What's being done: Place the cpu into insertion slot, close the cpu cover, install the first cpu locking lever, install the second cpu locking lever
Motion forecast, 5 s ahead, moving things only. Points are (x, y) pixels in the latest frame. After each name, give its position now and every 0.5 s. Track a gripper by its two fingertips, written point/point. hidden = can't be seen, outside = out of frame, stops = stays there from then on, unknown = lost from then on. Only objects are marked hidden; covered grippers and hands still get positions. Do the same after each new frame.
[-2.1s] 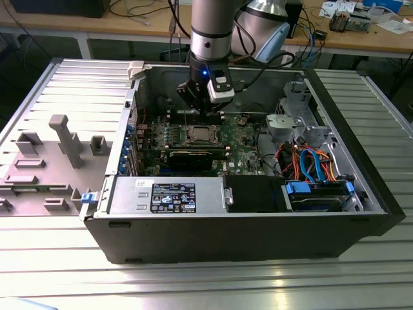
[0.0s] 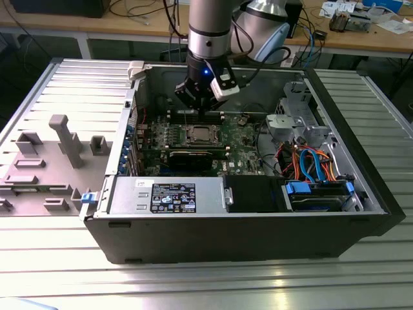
gripper: (202, 121)/(201, 121) (198, 121)/(197, 121) (197, 122)/(196, 122) (193, 122)/(193, 122) (189, 121)/(189, 121) (187, 120)/(187, 120) (186, 118)/(185, 118) (183, 118)/(182, 118) stops

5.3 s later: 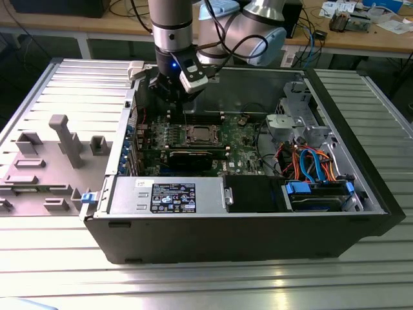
gripper: (180, 114)/(180, 114) (180, 113)/(179, 113) (180, 112)/(180, 112) (182, 111)/(182, 111) (187, 112)/(187, 112) (188, 112)/(188, 112) (190, 113)/(190, 113) stops

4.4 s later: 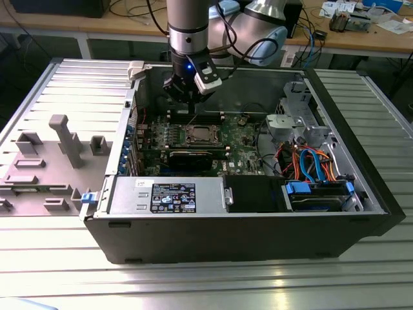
metal CPU locking lever: (192, 119) (192, 119) (192, 120) (193, 120) (195, 120) (197, 120) (197, 120) (197, 120) (198, 121) stops
gripper: (191, 114)/(191, 114) (192, 113)/(192, 113) (194, 114)/(194, 114) (196, 114)/(196, 114) (198, 115)/(198, 115) (199, 115)/(199, 115) (200, 115)/(200, 115) (201, 115)/(201, 115) (203, 117)/(202, 117) (205, 118)/(205, 118) (206, 119)/(206, 119)

